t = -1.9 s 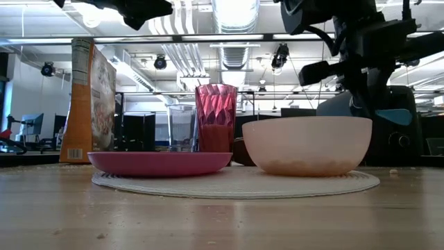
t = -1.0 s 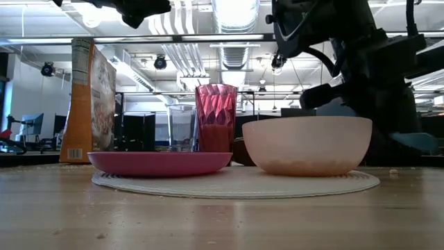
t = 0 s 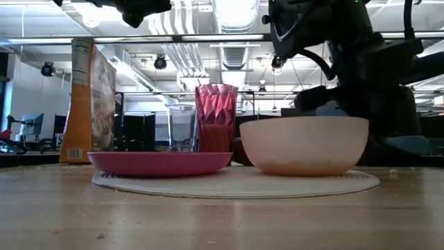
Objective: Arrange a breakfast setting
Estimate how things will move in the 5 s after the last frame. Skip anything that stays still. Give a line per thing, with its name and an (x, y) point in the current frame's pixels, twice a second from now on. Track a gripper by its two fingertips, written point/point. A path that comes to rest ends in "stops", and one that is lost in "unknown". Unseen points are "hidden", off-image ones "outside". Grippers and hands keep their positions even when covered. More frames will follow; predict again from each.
spoon with teal handle: (386, 144) (380, 156) (373, 168) stops
pale pink bowl: (305, 145) (296, 145) (288, 145) stops
robot's left gripper: (171, 7)/(170, 3) (171, 7)/(170, 3) (171, 7)/(170, 3) (169, 7)/(168, 3) (154, 3)/outside (154, 7)/(152, 3) stops
robot's right gripper: (369, 137)/(368, 137) (355, 138)/(354, 138) (353, 138)/(346, 138) (344, 111)/(336, 111) (333, 64)/(329, 65) (333, 79)/(330, 79) (314, 77)/(312, 77) (316, 86)/(314, 86) (328, 105)/(326, 105) stops

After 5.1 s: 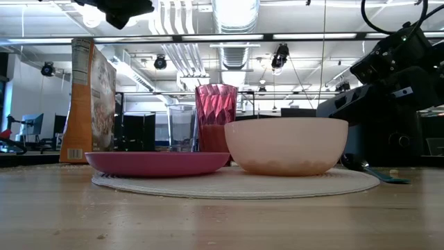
robot's left gripper: (154, 10)/(152, 6) (151, 17)/(149, 13) (149, 22)/(147, 18) (150, 21)/(148, 18) (150, 21)/(148, 18) (150, 22)/(148, 19) (153, 26)/(151, 23) (148, 54)/(147, 53) (132, 67)/(132, 66) (127, 66)/(127, 65) (127, 65)/(127, 64)
robot's right gripper: (328, 102)/(326, 102) (336, 53)/(334, 53) (367, 0)/(365, 2) outside (369, 1)/(366, 3) stops

